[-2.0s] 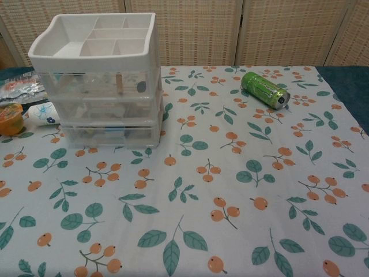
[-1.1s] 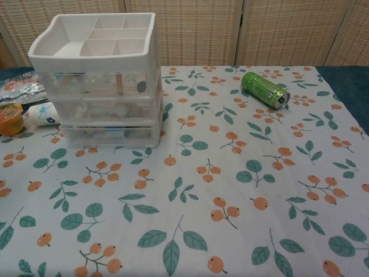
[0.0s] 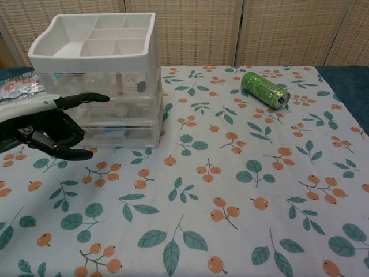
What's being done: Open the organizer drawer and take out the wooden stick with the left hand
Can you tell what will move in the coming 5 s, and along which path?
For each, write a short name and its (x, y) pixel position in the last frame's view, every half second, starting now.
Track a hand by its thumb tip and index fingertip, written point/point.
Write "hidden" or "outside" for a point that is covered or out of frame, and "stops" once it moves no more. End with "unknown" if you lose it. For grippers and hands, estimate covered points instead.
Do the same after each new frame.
wooden stick with red tip: (119, 83) (119, 83) (119, 83) (122, 83) (122, 85) (121, 87) (121, 87) (121, 87) (121, 87) (121, 87) (120, 90)
left robot hand: (92, 154)/(109, 99) (99, 143)/(107, 93) (108, 141)/(112, 93) (112, 137)/(118, 93) (111, 138)/(119, 98) (105, 146)/(116, 106) (86, 141)/(99, 92) (63, 127)/(81, 73) (64, 128)/(83, 77) (67, 128)/(86, 82) (70, 130)/(88, 92)

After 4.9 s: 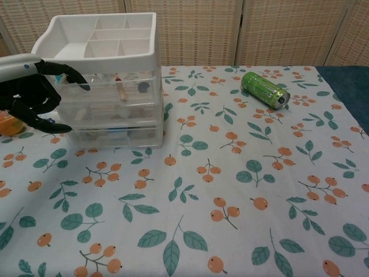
wooden stick with red tip: (121, 89) (119, 96) (121, 104) (121, 110) (121, 114) (120, 118) (119, 121) stops
clear plastic drawer: (97, 85) (96, 91) (97, 96) (96, 101) (95, 104) (94, 107) (93, 109) stops
left robot hand: (71, 129)/(89, 89) (65, 137)/(86, 100) (59, 148)/(83, 110) (57, 155)/(82, 116) (56, 161)/(82, 121) (53, 169)/(80, 127) (50, 174)/(78, 131) (45, 174)/(76, 127) (32, 157)/(68, 102) (28, 105)/(59, 58) (52, 102)/(78, 67)

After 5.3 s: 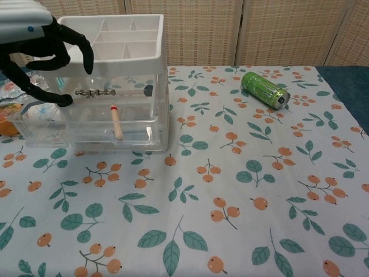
wooden stick with red tip: (116, 122) (116, 122) (116, 122) (116, 122) (116, 122) (117, 123) (116, 124) (114, 124) (114, 123) (111, 114) (97, 92)
left robot hand: (67, 100)/(89, 73) (76, 115)/(103, 89) (88, 122)/(118, 97) (96, 123)/(124, 103) (99, 121)/(123, 108) (98, 123)/(119, 113) (100, 125)/(116, 117) (102, 125)/(112, 118) (103, 124)/(108, 117) (100, 116)/(104, 108) (86, 96)/(89, 87)

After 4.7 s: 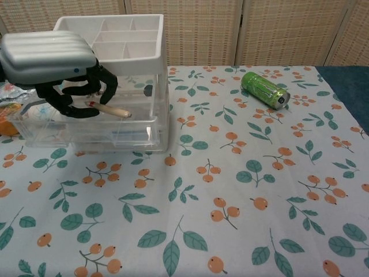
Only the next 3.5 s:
wooden stick with red tip: (109, 110) (88, 81) (31, 77) hidden hidden (16, 156) (28, 164) (40, 172)
left robot hand: (99, 112)/(103, 103) (77, 86)/(80, 76) (22, 84)/(23, 72) outside outside (1, 163)/(3, 153) (1, 156)/(10, 141) (0, 150)/(17, 129)

